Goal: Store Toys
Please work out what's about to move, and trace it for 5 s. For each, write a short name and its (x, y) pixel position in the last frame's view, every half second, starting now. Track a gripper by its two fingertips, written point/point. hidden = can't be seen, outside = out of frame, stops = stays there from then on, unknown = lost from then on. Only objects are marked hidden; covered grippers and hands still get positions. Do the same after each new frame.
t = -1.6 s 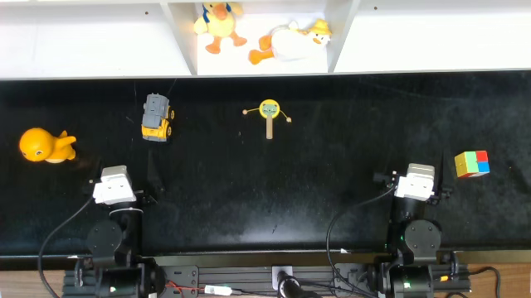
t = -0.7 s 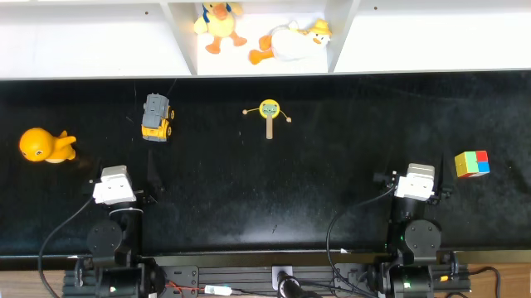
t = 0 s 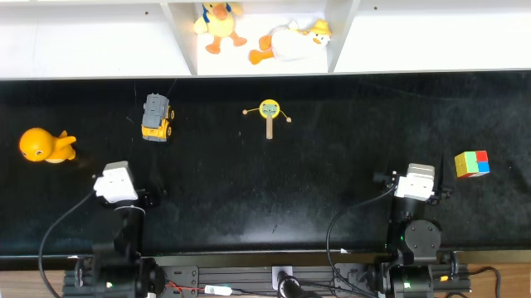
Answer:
orange toy dinosaur: (47, 146) (47, 146) (47, 146) (47, 146) (48, 144) (52, 125) (38, 99) (52, 66) (49, 57) (47, 52) (46, 46)
robot's left gripper: (112, 164)/(155, 157) (76, 170)/(120, 156) (28, 162)/(77, 150) (17, 157)/(62, 148) (32, 151)/(46, 149) (41, 135)/(46, 134) (25, 112)/(30, 110) (32, 67)/(39, 65) (35, 65)/(43, 62) (32, 59)/(40, 56) (23, 54)/(51, 46)

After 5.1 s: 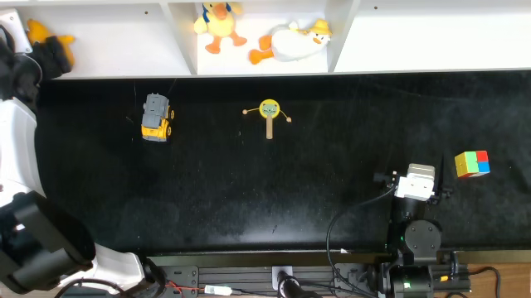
yellow and grey toy truck: (157, 118) (157, 118) (157, 118) (157, 118) (156, 118) (152, 114) (145, 86) (145, 46) stops
robot's left gripper: (18, 56)/(60, 43) (25, 79)/(69, 65) (97, 134)/(139, 127) (141, 118)/(177, 120) (151, 119)/(172, 120) (139, 120)/(160, 120) (129, 83)/(151, 84) (130, 44)/(158, 45) (121, 86)/(164, 87) (103, 138)/(150, 133) (109, 156)/(155, 151)

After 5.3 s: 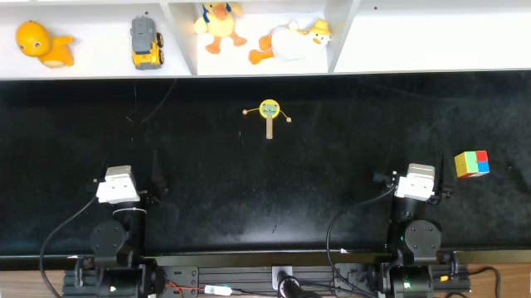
yellow rattle drum: (269, 115) (269, 115) (269, 115) (269, 115) (269, 115) (271, 115) (294, 116) (367, 101) (380, 55) (361, 44) (360, 43)
robot's right gripper: (392, 147)/(443, 152) (392, 147)/(443, 152) (355, 140)/(399, 140) (286, 128)/(326, 126) (251, 123)/(287, 120) (265, 128)/(270, 127) (296, 135)/(300, 135) (376, 130)/(382, 130) (379, 69)/(385, 69) (363, 50)/(372, 48) (353, 74)/(380, 68)

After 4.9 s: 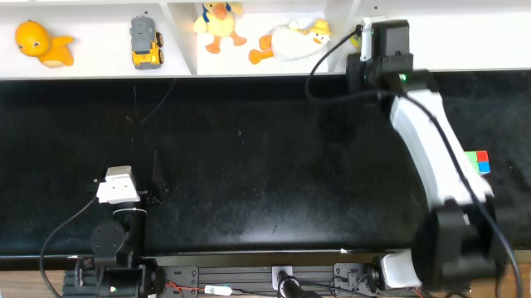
colourful puzzle cube: (472, 164) (472, 164) (472, 164) hidden (472, 164) (472, 164) (473, 160) (470, 131) (471, 72) (459, 61) (446, 49)
robot's right gripper: (354, 67)/(375, 63) (363, 155)/(409, 148) (374, 156)/(421, 150) (437, 162)/(484, 160) (457, 169)/(500, 173) (462, 165)/(496, 168) (467, 163)/(488, 165) (455, 135)/(477, 136) (463, 63)/(485, 65) (452, 38)/(474, 39) (438, 42)/(480, 47)

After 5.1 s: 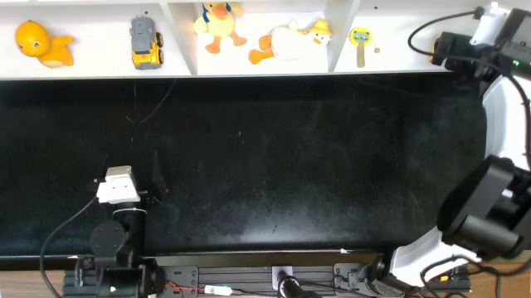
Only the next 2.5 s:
robot's right gripper: (440, 46)/(482, 50) (419, 105)/(466, 110) (363, 149)/(408, 146) (367, 158)/(414, 155) (371, 150)/(420, 146) (371, 150)/(420, 146)

